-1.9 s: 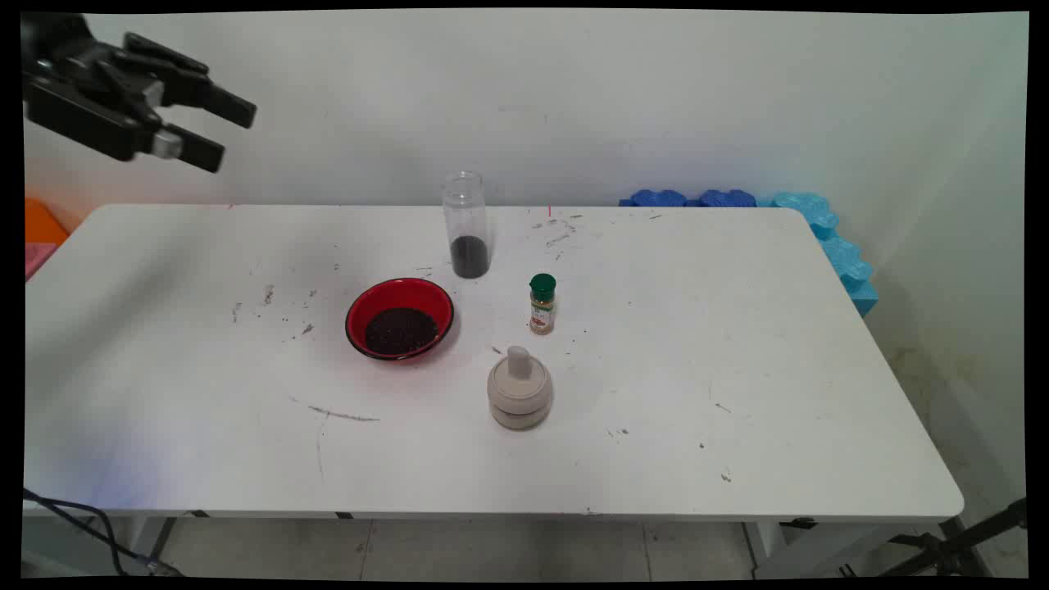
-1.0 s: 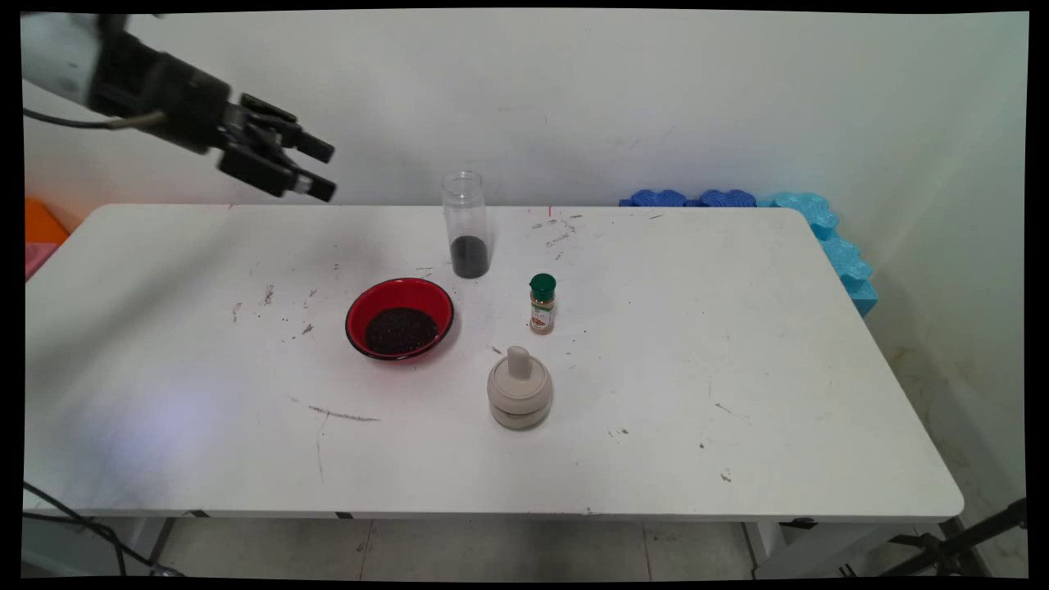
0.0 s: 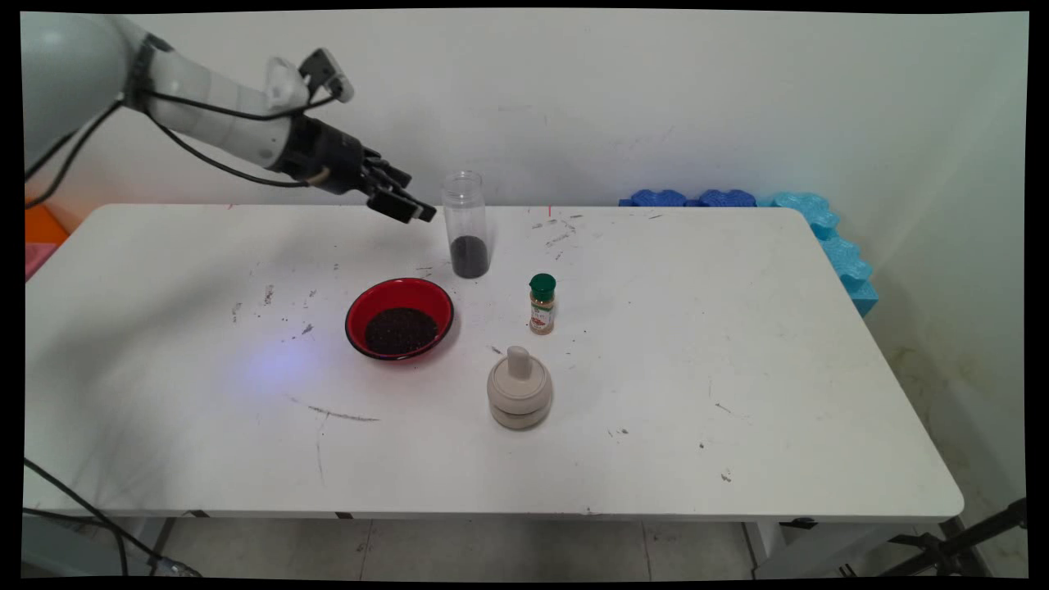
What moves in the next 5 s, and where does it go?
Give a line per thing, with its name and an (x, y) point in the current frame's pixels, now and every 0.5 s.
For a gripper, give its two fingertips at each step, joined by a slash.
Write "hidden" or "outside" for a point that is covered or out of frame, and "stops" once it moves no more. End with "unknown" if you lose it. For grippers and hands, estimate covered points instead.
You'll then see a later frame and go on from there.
tall clear plastic jar of dark grains: (467, 225) (467, 225) (467, 225) (467, 225) (467, 226) (466, 217) (461, 190) (451, 166) (423, 157) (377, 176) (336, 213)
black two-finger robot gripper: (433, 215)/(410, 180) (451, 220)/(425, 187) (462, 223)/(436, 190) (466, 223)/(443, 194) (470, 223)/(451, 197) (471, 213)/(455, 189) (465, 183)/(450, 158) (449, 156)/(437, 130) (413, 144)/(408, 116) (359, 161)/(365, 132) (314, 198)/(329, 166)

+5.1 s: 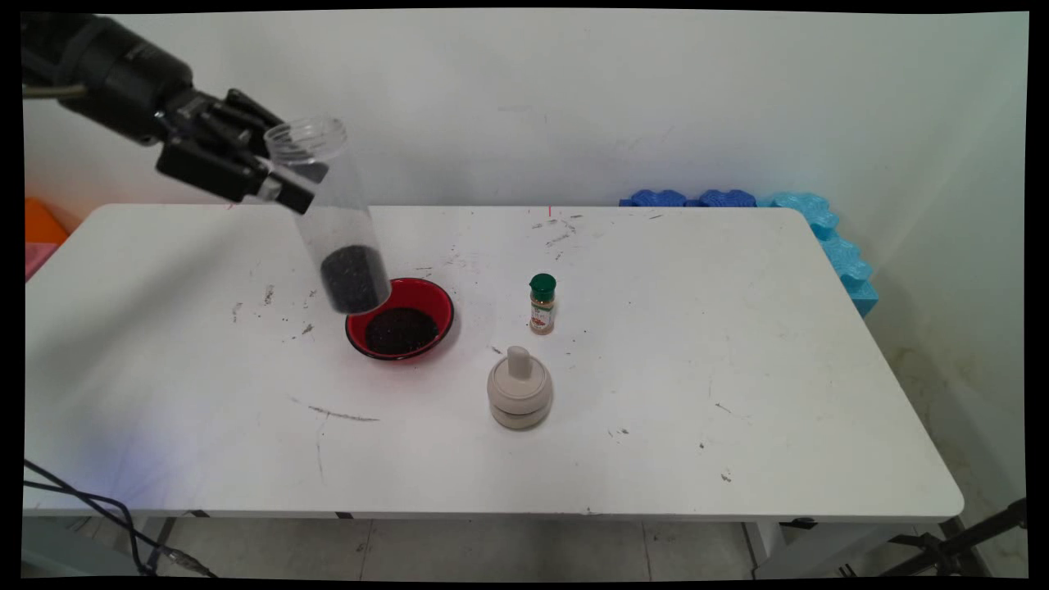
tall clear plastic jar of dark grains: (331, 218) (322, 263) (333, 278) (346, 292) (357, 305) (361, 318) (366, 327) (376, 325) (383, 319) (389, 313) (392, 306)
black two-finger robot gripper: (308, 203)/(325, 170) (296, 251)/(317, 215) (311, 263)/(327, 231) (328, 272)/(339, 245) (343, 280)/(347, 260) (351, 286)/(347, 276) (360, 288)/(347, 291) (370, 282)/(347, 303) (378, 273)/(348, 307) (383, 264)/(352, 309) (384, 257)/(354, 308)

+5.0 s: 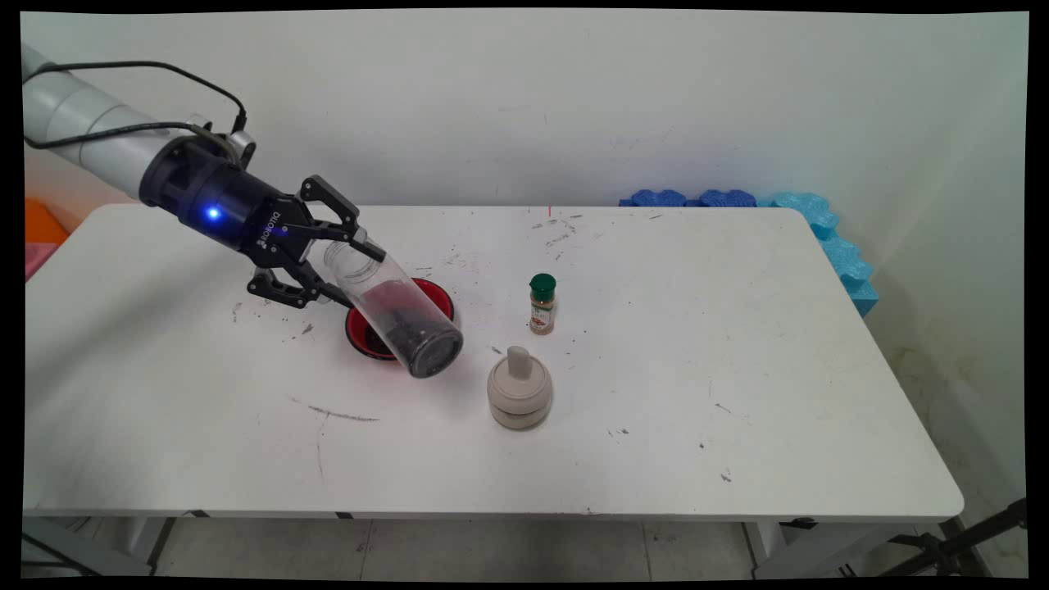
tall clear plastic jar of dark grains: (392, 306) (399, 300) (409, 295) (419, 290) (429, 281) (433, 274) (436, 268) (441, 257) (445, 245) (446, 235) (447, 226)
black two-finger robot gripper: (384, 257)/(354, 308) (388, 255)/(361, 305) (395, 253)/(370, 304) (403, 251)/(380, 301) (411, 246)/(391, 296) (414, 242)/(395, 292) (415, 238)/(396, 289) (419, 229)/(403, 280) (423, 219)/(409, 270) (422, 212)/(410, 261) (421, 205)/(411, 253)

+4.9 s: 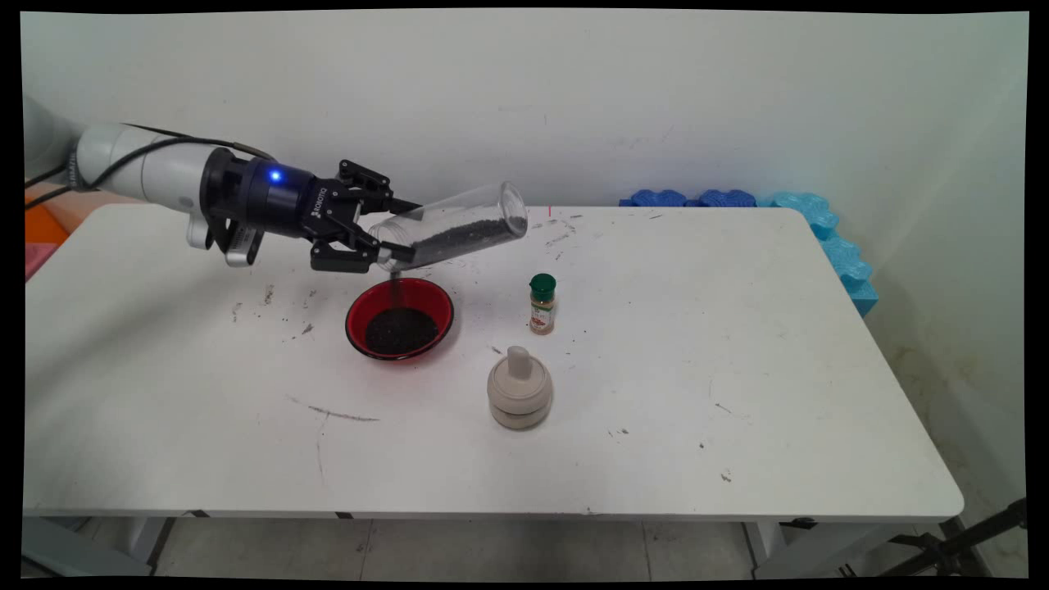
tall clear plastic jar of dark grains: (448, 228) (447, 222) (446, 215) (446, 210) (446, 205) (447, 197) (448, 189) (448, 181) (449, 173) stops
black two-finger robot gripper: (421, 206)/(411, 254) (420, 201)/(411, 249) (419, 195)/(411, 243) (417, 191)/(411, 238) (416, 186)/(411, 233) (416, 180)/(411, 227) (417, 173)/(412, 218) (417, 166)/(413, 211) (418, 160)/(414, 204) stops

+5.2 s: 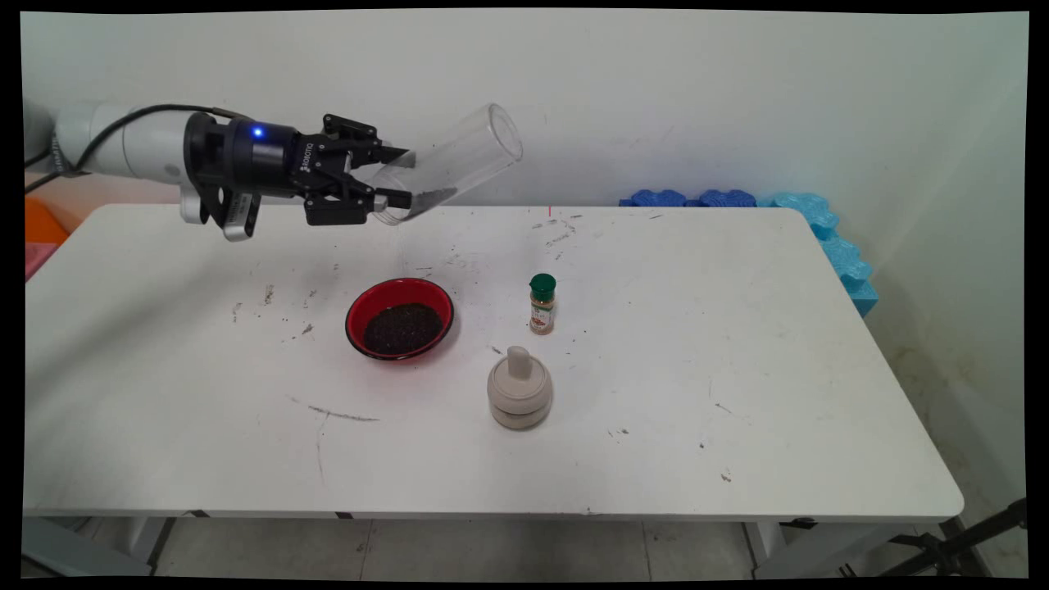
tall clear plastic jar of dark grains: (444, 167) (439, 169) (434, 175) (429, 184) (425, 192) (418, 199) (416, 187) (423, 168) (431, 158) (442, 164) (450, 183)
black two-finger robot gripper: (413, 156)/(411, 200) (410, 156)/(406, 203) (406, 157)/(400, 208) (405, 159)/(396, 215) (403, 159)/(393, 213) (400, 155)/(387, 208) (400, 143)/(384, 187) (407, 132)/(393, 160) (419, 135)/(411, 136) (438, 152)/(431, 132) (447, 175)/(440, 150)

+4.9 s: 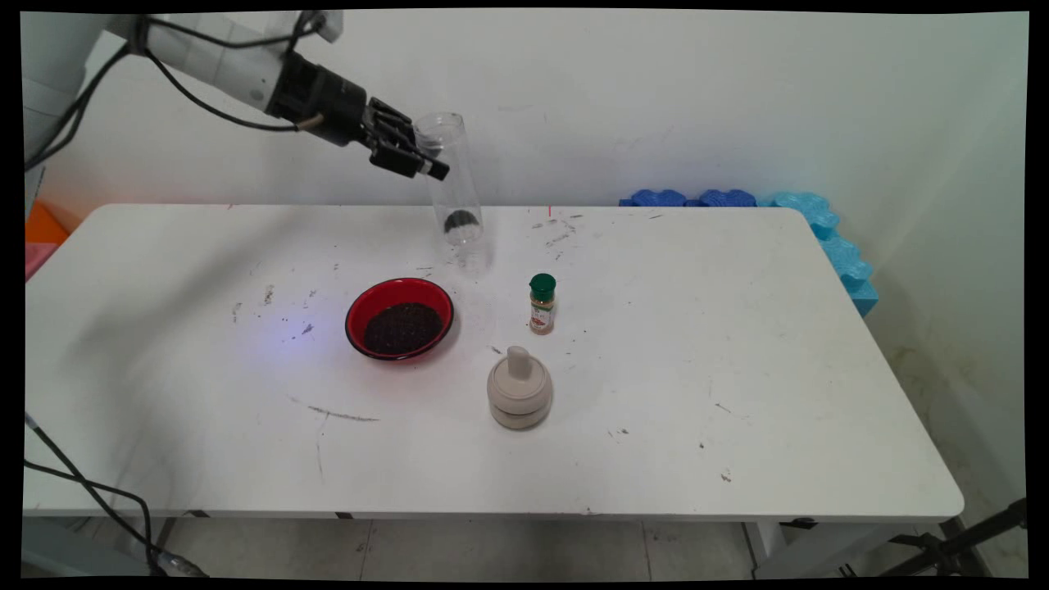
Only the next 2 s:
tall clear plastic jar of dark grains: (449, 180) (454, 197) (455, 213) (454, 223) (454, 229)
black two-finger robot gripper: (446, 172)/(439, 147) (452, 190)/(444, 165) (454, 206)/(445, 180) (452, 218)/(444, 192) (452, 225)/(444, 198)

